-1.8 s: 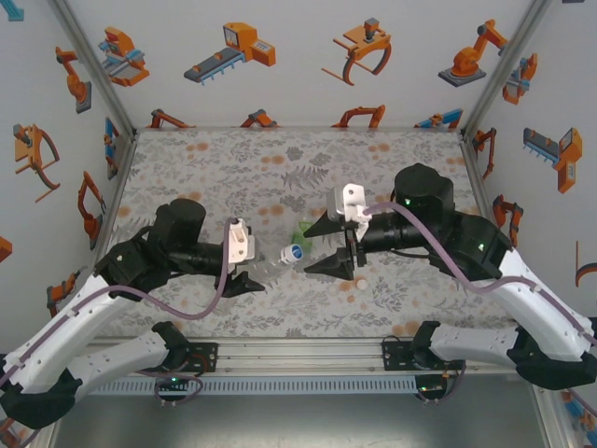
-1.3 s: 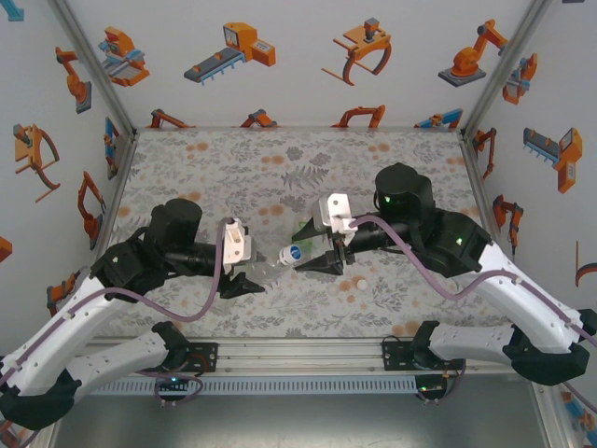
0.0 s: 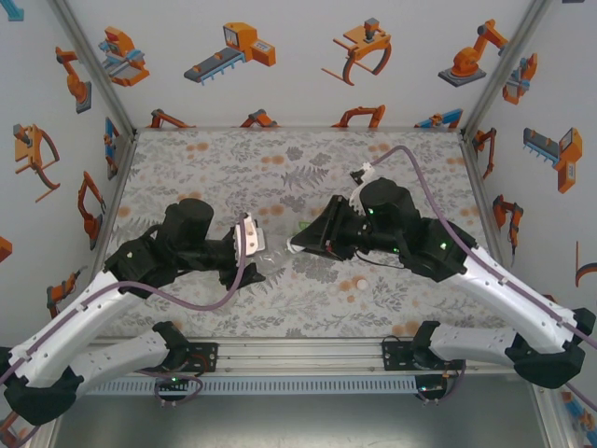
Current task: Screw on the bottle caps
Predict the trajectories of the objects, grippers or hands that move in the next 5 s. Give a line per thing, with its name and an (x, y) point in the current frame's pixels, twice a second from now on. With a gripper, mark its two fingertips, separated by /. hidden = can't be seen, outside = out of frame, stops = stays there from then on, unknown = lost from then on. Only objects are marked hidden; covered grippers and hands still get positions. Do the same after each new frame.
clear plastic bottle: (271, 259) (275, 259) (272, 260) (278, 261) (282, 262) (283, 261) (281, 260) (280, 258) (285, 259) (290, 264) (294, 267)
blue and white bottle cap: (296, 245) (301, 245) (298, 249) (304, 250) (309, 252) (310, 252) (308, 249) (306, 246) (312, 248) (318, 254) (322, 259)
robot's left gripper: (271, 248)/(274, 271) (276, 247)/(278, 271) (274, 250)/(276, 275) (279, 252)/(280, 276) (283, 254)/(283, 278) (286, 254)/(285, 279) (285, 254)/(284, 279) (281, 249)/(283, 273) (286, 250)/(287, 274) (289, 254)/(289, 278) (298, 258)/(297, 282)
robot's right gripper: (302, 222)/(309, 228) (304, 212)/(322, 218) (299, 230)/(310, 208) (300, 242)/(306, 216) (305, 246)/(309, 221) (306, 251)/(310, 229) (302, 247)/(304, 233) (307, 222)/(314, 224) (315, 213)/(326, 219) (315, 221)/(330, 213) (324, 235)/(337, 221)

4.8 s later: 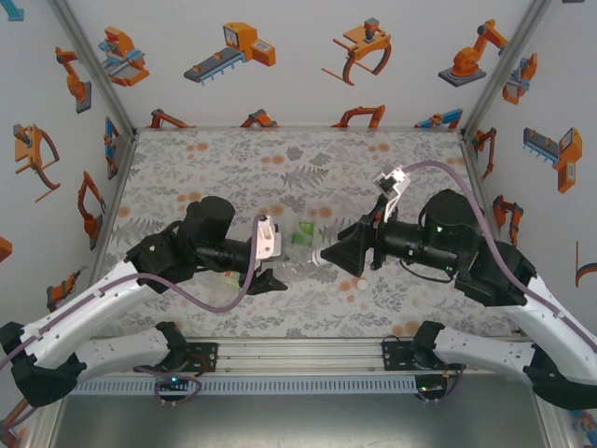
robot's right gripper: (325, 230)/(338, 217) (323, 236)/(334, 223) (318, 239)/(329, 226) (321, 251)/(327, 234) (319, 258)/(322, 243) (321, 257)/(324, 240) (317, 248)/(321, 238) (324, 236)/(330, 242) (338, 216)/(352, 220) (335, 230)/(348, 218) (326, 261)/(332, 236)

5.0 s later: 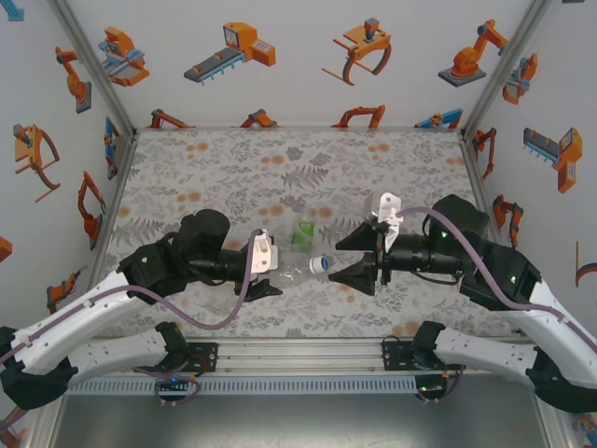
robot's right gripper: (327, 261)/(332, 235) (314, 266)/(317, 245) (313, 250)/(316, 240) (319, 234)/(326, 241) (322, 233)/(334, 220) (320, 280)/(318, 250) (315, 277)/(313, 256) (311, 272)/(310, 256) (312, 241)/(318, 236) (323, 234)/(329, 242) (319, 225)/(332, 214)

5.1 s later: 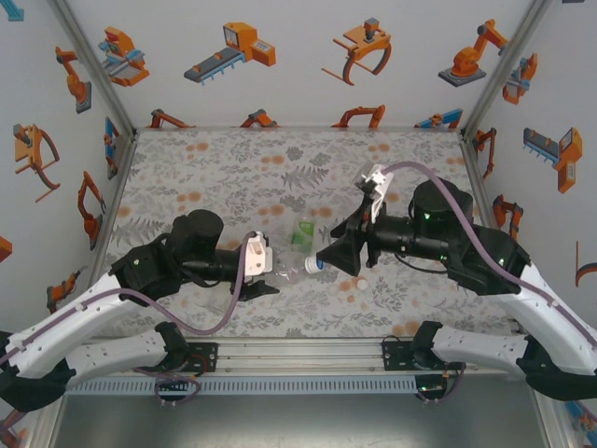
clear plastic bottle: (285, 269) (284, 271) (283, 273) (281, 268) (279, 263) (279, 259) (283, 257) (334, 225) (358, 196) (368, 182) (368, 181)
blue and white bottle cap: (314, 264) (314, 267) (313, 268) (309, 263) (305, 257) (304, 254) (308, 250) (350, 211) (365, 181) (372, 166) (372, 165)
robot's left gripper: (287, 262)/(287, 287) (287, 265)/(286, 291) (287, 266)/(286, 291) (285, 263)/(285, 288) (276, 257)/(279, 281) (277, 252)/(281, 276) (277, 242)/(283, 284) (255, 227)/(274, 263) (232, 237)/(258, 251) (227, 240)/(253, 251) (227, 239)/(253, 250)
robot's right gripper: (317, 234)/(328, 217) (317, 274)/(315, 247) (311, 270)/(310, 252) (306, 248)/(309, 238) (307, 231)/(314, 237) (306, 231)/(315, 239) (311, 228)/(319, 235) (353, 191)/(364, 195) (366, 156)/(376, 157) (366, 153)/(376, 153) (365, 145)/(380, 145)

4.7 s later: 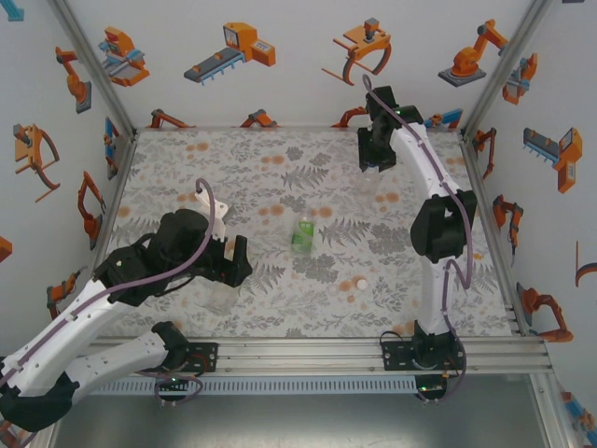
bottle with green label: (303, 233) (303, 233) (303, 233) (303, 233) (306, 231) (311, 231) (302, 210) (295, 216) (290, 221) (287, 221) (275, 222)
robot's left gripper: (226, 240)/(253, 251) (226, 238)/(252, 248) (228, 240)/(255, 248) (229, 240)/(255, 247) (231, 241)/(257, 247) (238, 240)/(263, 246) (264, 217)/(283, 230) (279, 202)/(290, 231) (303, 214)/(304, 239) (287, 216)/(291, 237) (266, 217)/(276, 234)
robot's right gripper: (363, 155)/(378, 155) (366, 140)/(382, 140) (317, 203)/(339, 203) (295, 207)/(316, 209) (301, 211)/(319, 213) (304, 210)/(320, 212) (292, 173)/(307, 172) (290, 192)/(293, 177) (292, 204)/(292, 181) (299, 215)/(303, 190) (321, 217)/(338, 208)

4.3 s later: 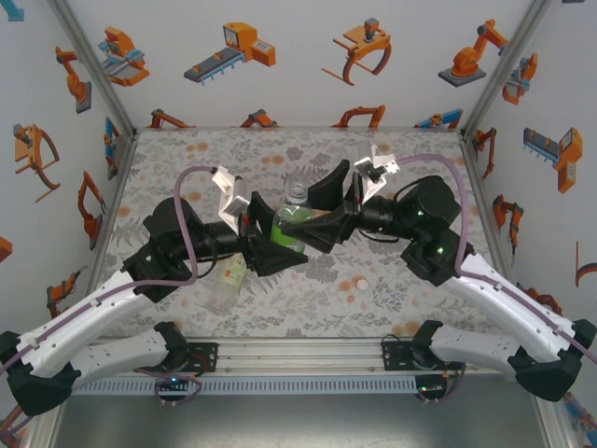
bottle with green label: (291, 221) (280, 222) (268, 223) (259, 223) (255, 224) stops
robot's left gripper: (301, 220)/(302, 241) (271, 214)/(278, 233) (264, 221)/(274, 235) (265, 221)/(276, 235) (262, 221)/(273, 235) stops
robot's right gripper: (293, 209)/(295, 185) (313, 214)/(325, 196) (335, 242)/(351, 240) (338, 267)/(351, 268) (327, 272)/(341, 273) (323, 271)/(337, 272) (325, 272)/(339, 272) (323, 270)/(338, 270) (323, 271)/(338, 271) (323, 272)/(338, 272) (322, 276)/(328, 276)

